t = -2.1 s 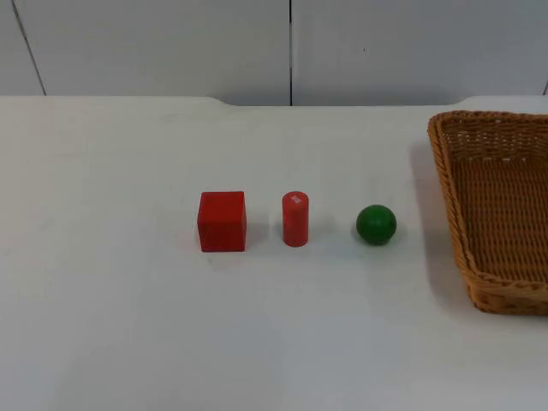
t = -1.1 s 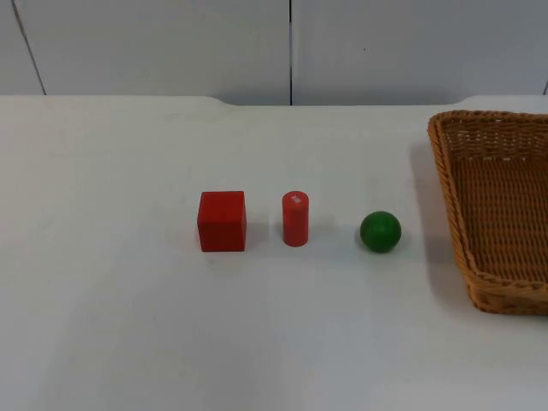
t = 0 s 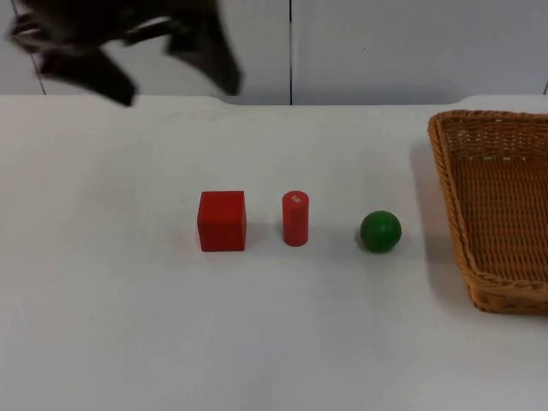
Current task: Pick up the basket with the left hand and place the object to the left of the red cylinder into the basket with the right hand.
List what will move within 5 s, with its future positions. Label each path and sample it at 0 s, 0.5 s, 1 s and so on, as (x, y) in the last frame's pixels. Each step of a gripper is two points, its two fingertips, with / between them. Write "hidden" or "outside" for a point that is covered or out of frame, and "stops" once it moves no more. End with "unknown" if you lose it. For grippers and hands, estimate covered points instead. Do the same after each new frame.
brown wicker basket: (507, 211) (507, 211) (507, 211) (508, 213) (511, 222) (512, 217) (482, 175) (451, 143) (433, 129) (402, 106) (310, 96)
left gripper: (130, 103)/(234, 92) (313, 136)/(415, 137) (402, 170)/(501, 177) (429, 197)/(516, 204) (463, 193)/(500, 198) (470, 180)/(489, 186) (420, 128)/(443, 138) (373, 94)/(397, 106) (348, 82)/(371, 95) (314, 61)/(339, 73) (235, 41)/(264, 55)

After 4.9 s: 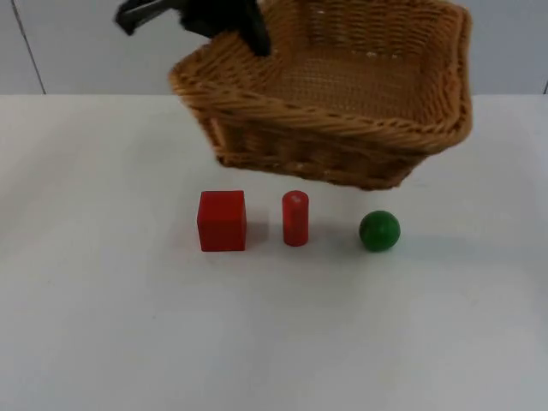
brown wicker basket: (330, 88) (233, 127) (137, 166) (60, 198) (60, 200) (60, 200) (60, 200) (60, 200) (60, 200) (63, 205) (63, 212)
red cube: (222, 221) (222, 221) (222, 221) (222, 221) (222, 221) (220, 219) (211, 193) (193, 94) (135, 21) (7, 122) (25, 177)
right gripper: outside outside outside (473, 169)/(494, 136) (259, 190)/(273, 145) (218, 255)/(227, 205) (213, 220)/(219, 185) (193, 120)/(203, 90) (134, 48)/(150, 21) (0, 152)/(21, 115) (0, 200)/(27, 150)

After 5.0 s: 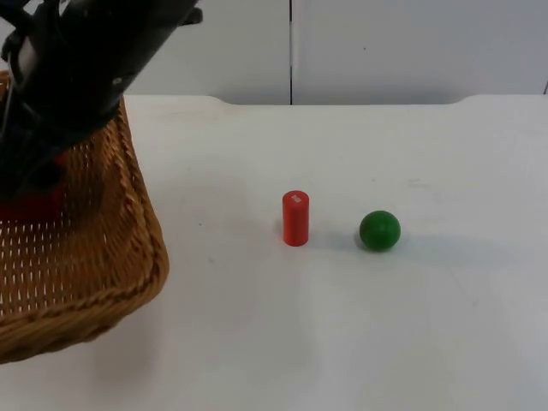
brown wicker basket: (63, 212) (63, 212) (64, 212) (66, 218) (90, 243) (122, 242) stops
red cube: (25, 177) (25, 177) (26, 178) (29, 182) (93, 213) (171, 210) stops
right gripper: (0, 200)/(27, 150) (111, 39)/(137, 11) (382, 22)/(392, 2) (538, 36)/(546, 10) (539, 33)/(546, 7) (539, 33)/(546, 7) outside outside outside outside outside

